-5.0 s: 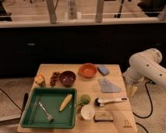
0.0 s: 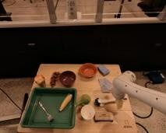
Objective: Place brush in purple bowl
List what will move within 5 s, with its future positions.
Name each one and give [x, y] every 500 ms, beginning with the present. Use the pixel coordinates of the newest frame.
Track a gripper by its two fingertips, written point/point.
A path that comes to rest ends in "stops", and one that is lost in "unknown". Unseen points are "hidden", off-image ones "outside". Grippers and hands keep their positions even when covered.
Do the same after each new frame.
white dish brush: [107, 101] [107, 100] [107, 99] [107, 97] [106, 96] [106, 95] [106, 94] [106, 92] [106, 91] [106, 90] [106, 89]
robot gripper: [119, 109]/[120, 107] [118, 106]/[120, 104] [118, 104]/[119, 102] [117, 102]/[118, 100] [117, 100]/[118, 97] [117, 97]/[117, 95] [116, 95]/[117, 93] [116, 93]/[116, 90] [116, 91]/[115, 88] [115, 88]/[115, 86] [115, 86]/[114, 83]

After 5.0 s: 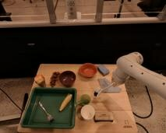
white dish brush: [106, 89] [104, 88] [102, 87] [99, 86] [97, 85] [95, 84] [93, 83] [91, 82] [89, 80] [87, 79] [85, 78]
robot gripper: [115, 86]/[114, 83] [112, 85]/[112, 82] [110, 83]/[109, 81] [108, 82]/[107, 79] [105, 80]/[104, 78] [103, 79]/[102, 76] [100, 77]/[99, 75] [98, 76]/[97, 74] [96, 74]/[94, 72] [93, 73]/[91, 71] [91, 71]/[89, 70]

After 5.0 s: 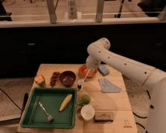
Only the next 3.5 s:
white dish brush: [85, 78] [83, 79] [81, 79] [80, 79] [78, 79] [76, 79] [75, 79] [73, 79]
robot gripper: [91, 71]/[89, 70] [89, 72]/[87, 70] [87, 72]/[85, 70] [85, 72]/[83, 70] [83, 72]/[81, 70] [81, 72]/[79, 70] [79, 72]/[77, 71] [77, 72]/[75, 71]

